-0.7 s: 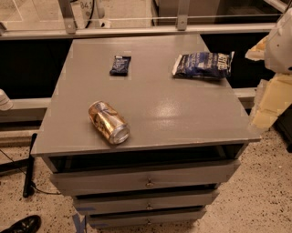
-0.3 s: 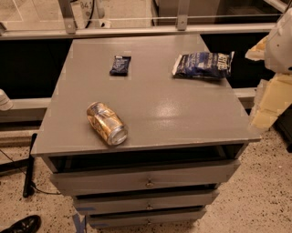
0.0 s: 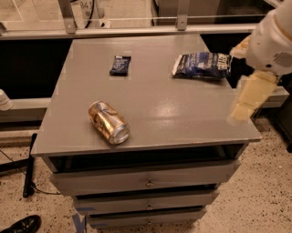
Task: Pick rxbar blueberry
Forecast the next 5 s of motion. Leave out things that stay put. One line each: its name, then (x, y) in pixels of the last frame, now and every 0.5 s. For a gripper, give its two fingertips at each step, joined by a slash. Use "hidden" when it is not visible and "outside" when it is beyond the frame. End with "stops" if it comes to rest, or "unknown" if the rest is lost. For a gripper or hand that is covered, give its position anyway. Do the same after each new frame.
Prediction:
small dark blue snack bar: (120, 66) (120, 66) (120, 66) (120, 66) (120, 66) (120, 66) (120, 66) (120, 66) (120, 66) (122, 64) (125, 61)
robot gripper: (232, 123)/(235, 106) (181, 109)/(187, 94) (154, 101)/(162, 86) (139, 96)/(148, 81) (124, 91)/(134, 76) (114, 84)/(125, 69) (103, 76)/(117, 62) (106, 76)/(120, 61) (110, 78)/(124, 61) (113, 72)/(123, 61) (119, 65)/(125, 59)

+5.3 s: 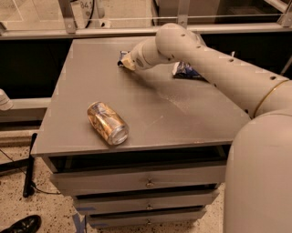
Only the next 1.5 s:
small dark blue snack bar: (127, 60) (126, 61) (125, 55) (118, 33)
robot gripper: (122, 62)/(126, 58) (122, 63)/(125, 59) (118, 51)/(121, 48) (108, 22)/(112, 20)

